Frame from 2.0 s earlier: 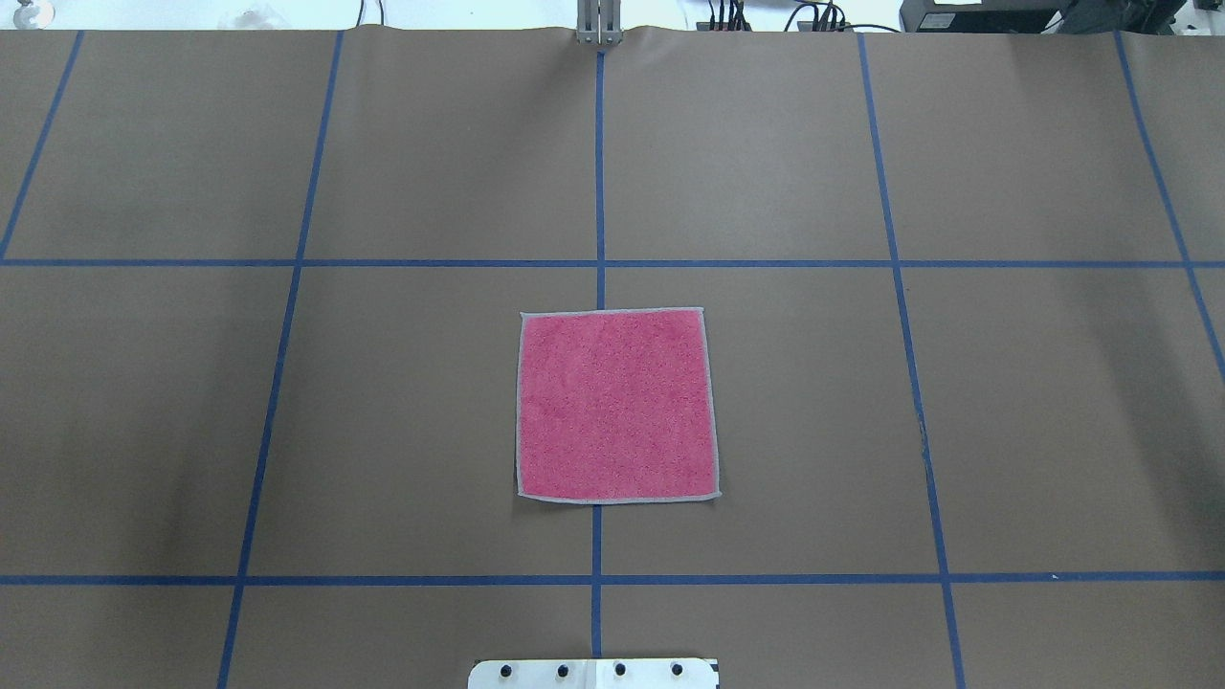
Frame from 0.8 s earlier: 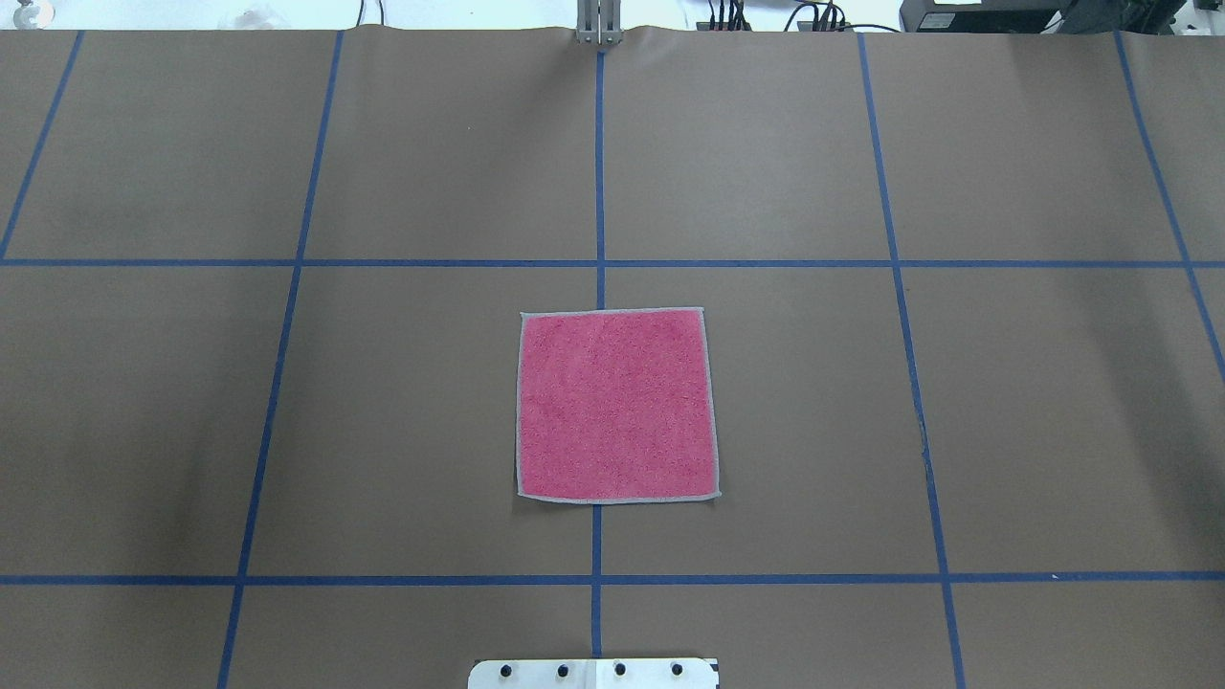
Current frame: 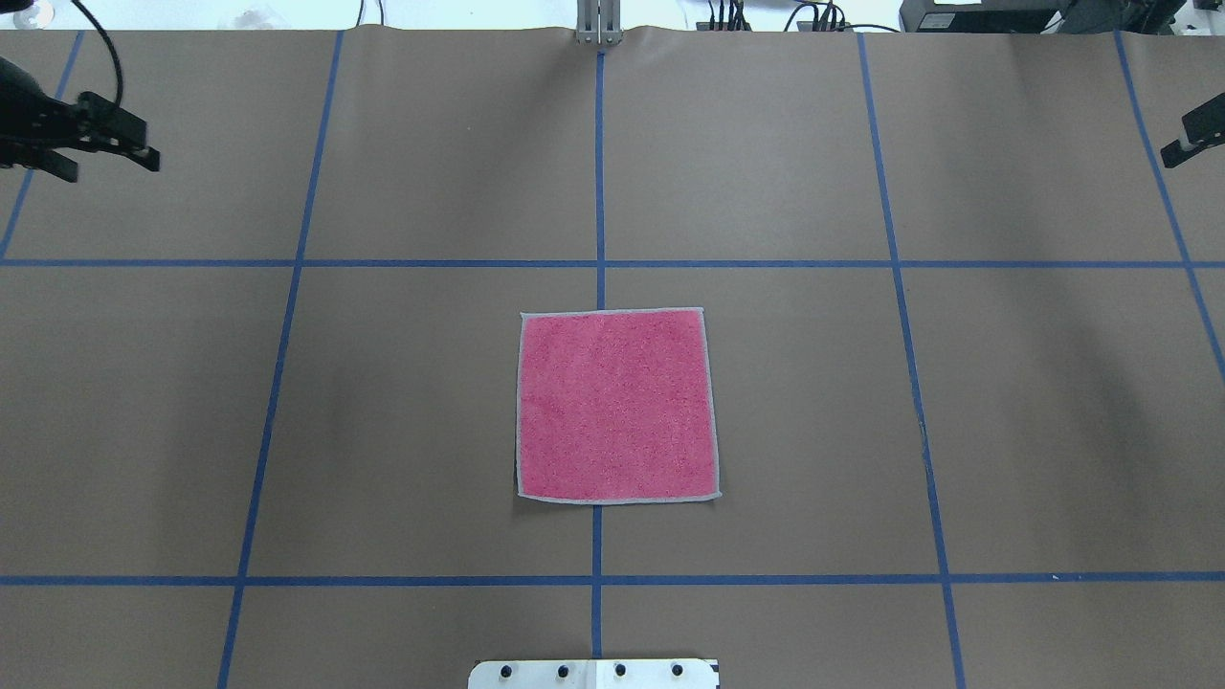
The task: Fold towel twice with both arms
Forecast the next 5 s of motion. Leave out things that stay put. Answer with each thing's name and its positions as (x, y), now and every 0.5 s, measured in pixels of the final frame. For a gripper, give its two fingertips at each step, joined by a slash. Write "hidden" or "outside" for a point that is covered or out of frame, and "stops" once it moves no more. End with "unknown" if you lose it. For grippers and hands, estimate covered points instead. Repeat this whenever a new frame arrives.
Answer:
robot's left gripper: (83, 180)/(159, 171) (300, 294)/(364, 263) (436, 418)/(493, 375) (495, 485)/(552, 445) (508, 494)/(563, 458) (514, 507)/(565, 474) (529, 504)/(561, 484) (548, 495)/(549, 494) stops
robot's right gripper: (1168, 160)/outside (1037, 177)/(1101, 193) (929, 235)/(986, 257) (900, 256)/(957, 278) (897, 259)/(953, 281) (897, 260)/(953, 281) (896, 261)/(952, 282) (866, 288)/(924, 309) (752, 353)/(814, 375) (690, 420)/(753, 441) (682, 455)/(743, 472)

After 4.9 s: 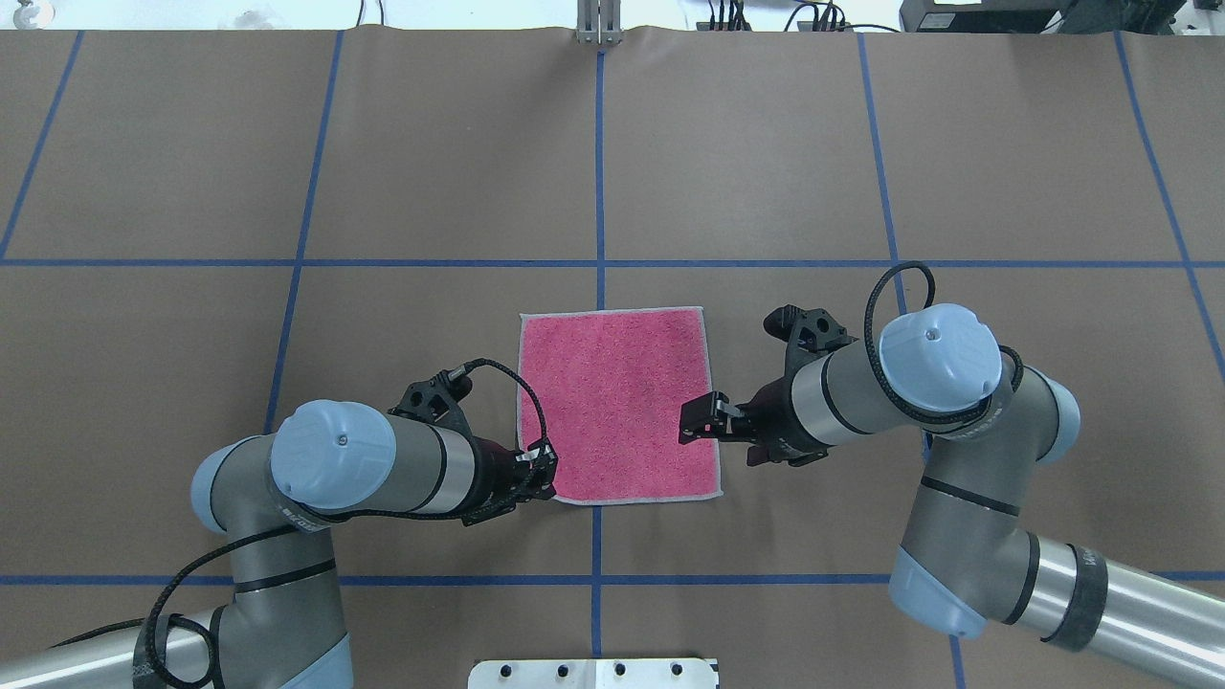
pink and grey towel: (616, 406) (616, 406) (616, 406) (616, 406) (616, 406) (615, 396) (614, 384) (612, 373) (614, 363) (613, 354) (612, 352)
robot's left gripper: (551, 490)/(552, 490) (551, 490)/(551, 490) (551, 489)/(551, 489) (551, 489)/(551, 488) (551, 489)/(551, 488) (556, 486)/(556, 486) (555, 462)/(555, 461) (550, 409)/(551, 409) (555, 376)/(555, 375) (536, 356)/(536, 355) (530, 357)/(530, 356)
robot's right gripper: (682, 452)/(744, 470) (684, 464)/(739, 479) (680, 474)/(732, 488) (680, 475)/(729, 488) (687, 477)/(722, 486) (701, 478)/(701, 479) (694, 447)/(695, 447) (682, 402)/(682, 403) (688, 375)/(689, 375) (699, 354)/(699, 354) (699, 341)/(700, 341)

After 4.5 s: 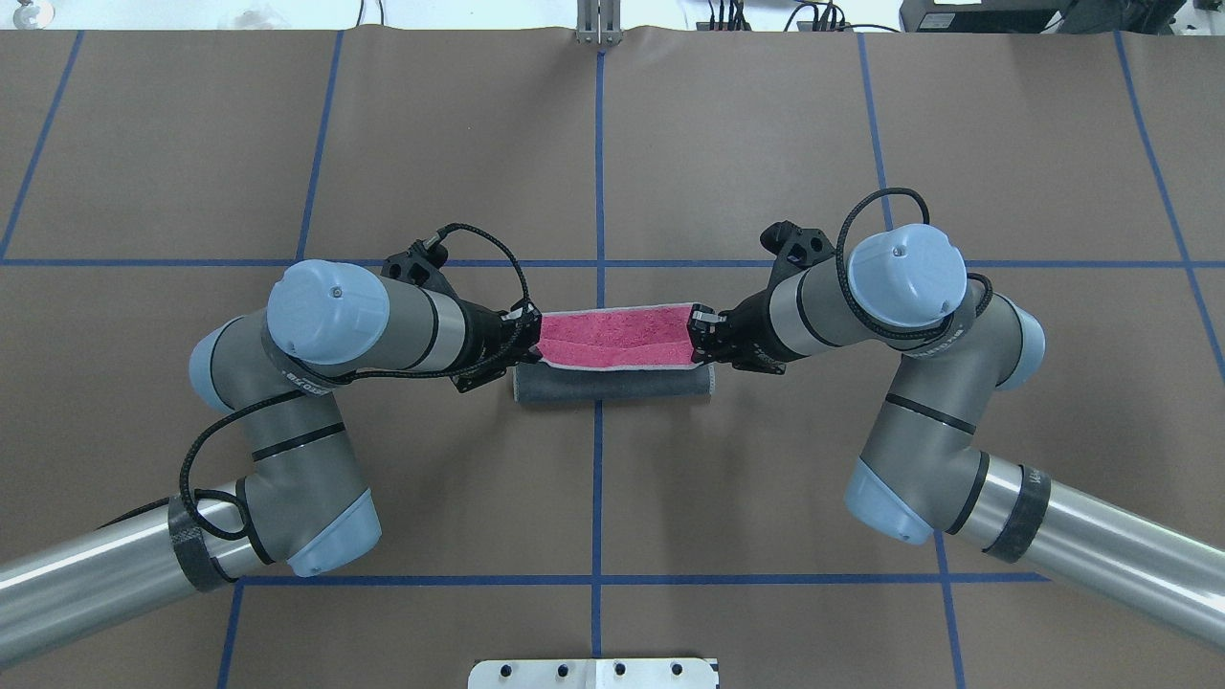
robot's left gripper: (536, 356)/(536, 355) (530, 356)/(530, 356) (527, 348)/(527, 348) (526, 346)/(526, 345) (542, 341)/(543, 340) (537, 334)/(545, 327) (525, 338)/(550, 314) (490, 315)/(538, 264) (452, 272)/(499, 217) stops
robot's right gripper: (699, 354)/(699, 354) (699, 341)/(700, 341) (706, 326)/(707, 327) (702, 319)/(702, 319) (699, 318)/(700, 319) (691, 313)/(702, 319) (680, 287)/(733, 318) (680, 289)/(737, 324) (692, 304)/(751, 338) (679, 335)/(739, 368) (679, 356)/(736, 385)

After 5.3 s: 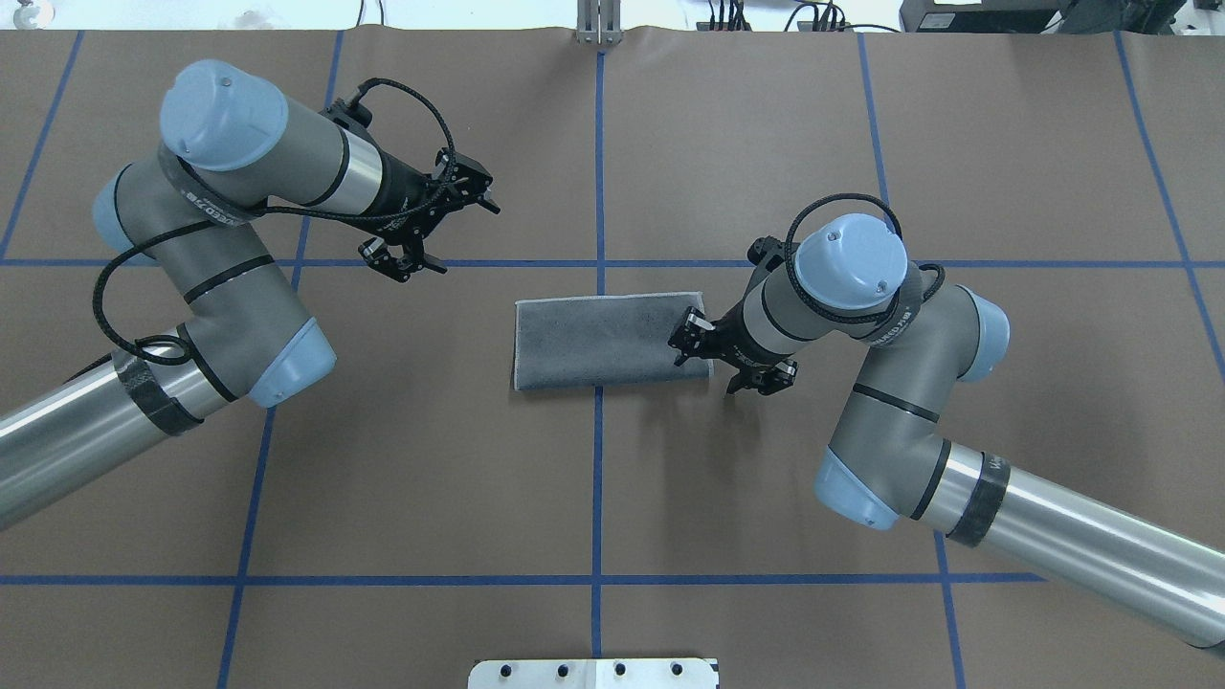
pink and grey towel: (612, 341) (606, 355) (600, 369) (588, 390) (564, 417) (550, 423) (542, 433) (538, 446) stops
robot's left gripper: (446, 267)/(494, 212) (444, 263)/(492, 209) (433, 248)/(480, 192) (421, 243)/(469, 188) (397, 240)/(446, 188) (378, 238)/(427, 187) (377, 238)/(427, 187) (386, 240)/(435, 189) (439, 295)/(486, 240) (498, 377)/(546, 321) (515, 422)/(564, 369)
robot's right gripper: (684, 362)/(728, 385) (699, 374)/(704, 376) (681, 390)/(682, 391) (625, 447)/(627, 448) (547, 469)/(548, 469) (502, 466)/(503, 467) (476, 462)/(511, 475) (478, 398)/(551, 434) (608, 297)/(675, 336) (701, 249)/(766, 283) (713, 242)/(778, 275)

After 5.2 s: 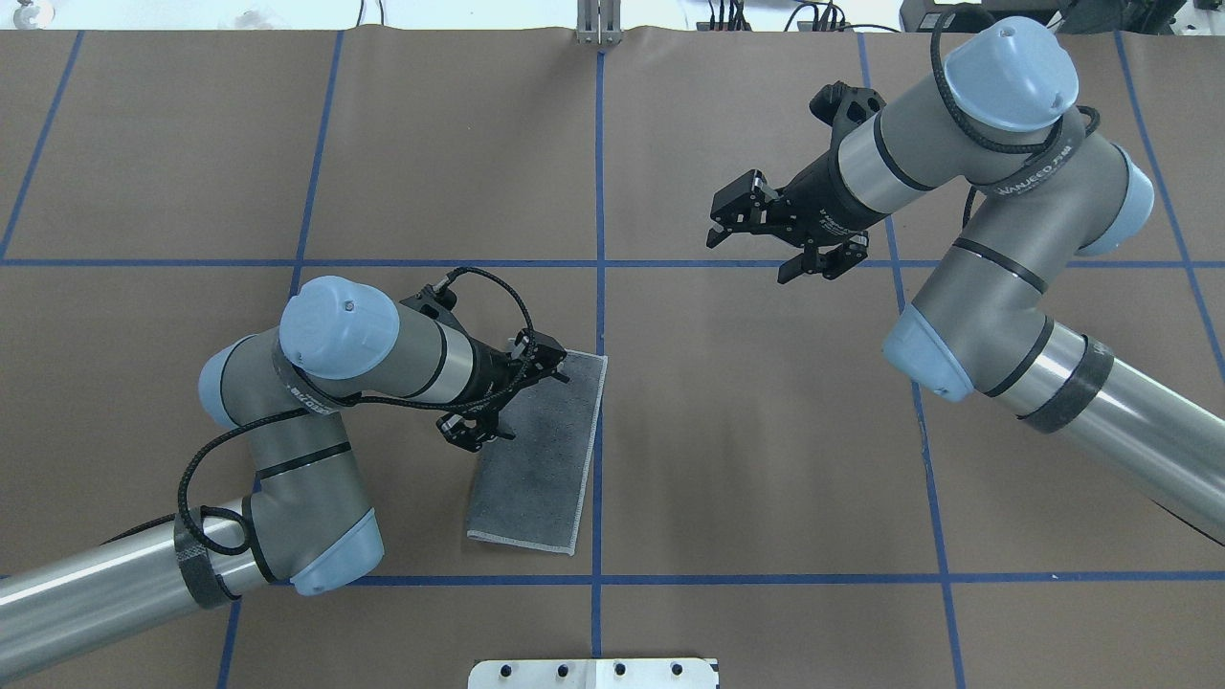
robot's left gripper: (515, 431)/(564, 379) (510, 434)/(559, 383) (504, 429)/(553, 379) (487, 417)/(536, 368) (463, 420)/(513, 369) (457, 458)/(510, 407) (456, 519)/(512, 472) (462, 539)/(514, 496) (481, 529)/(506, 508) (496, 515)/(497, 515) (532, 509)/(533, 508)

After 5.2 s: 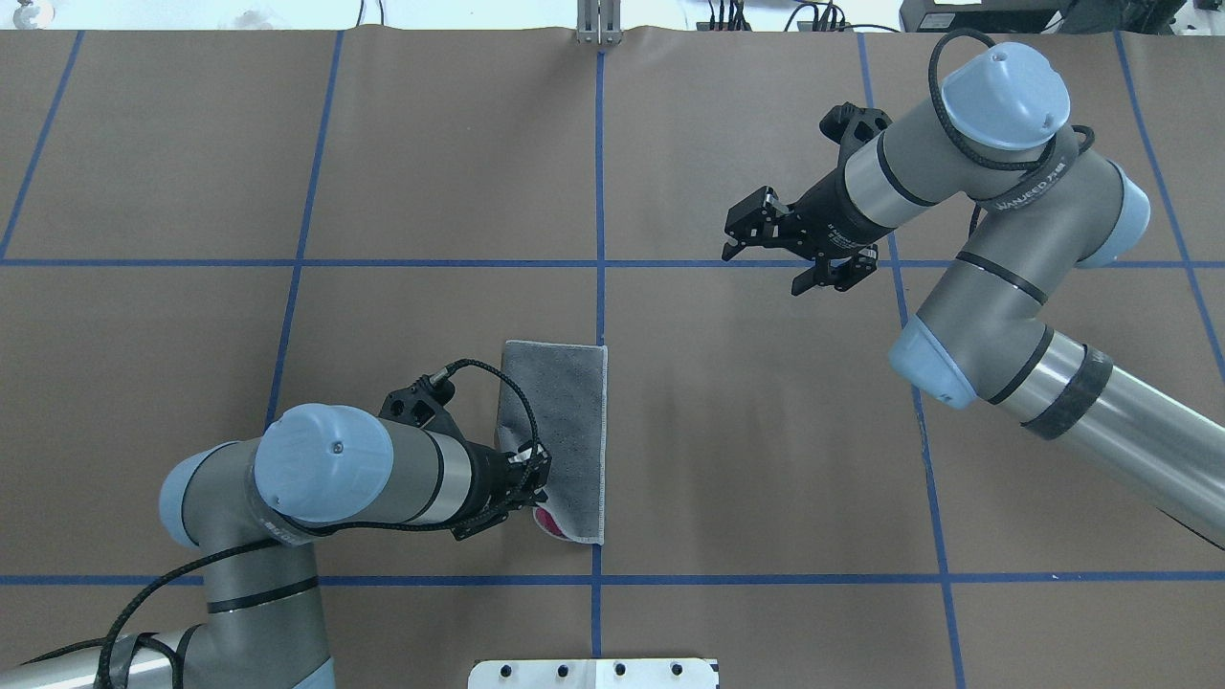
pink and grey towel: (553, 438) (553, 391) (559, 374) (564, 364) (562, 354) (560, 348) stops
robot's left gripper: (540, 495)/(541, 495) (515, 420)/(516, 419) (543, 386)/(544, 385) (560, 344)/(561, 343) (558, 318)/(558, 317) (554, 299)/(555, 298) (547, 292)/(547, 291) (545, 308)/(560, 260) (542, 312)/(562, 246) (550, 295)/(569, 231) (532, 272)/(550, 208)

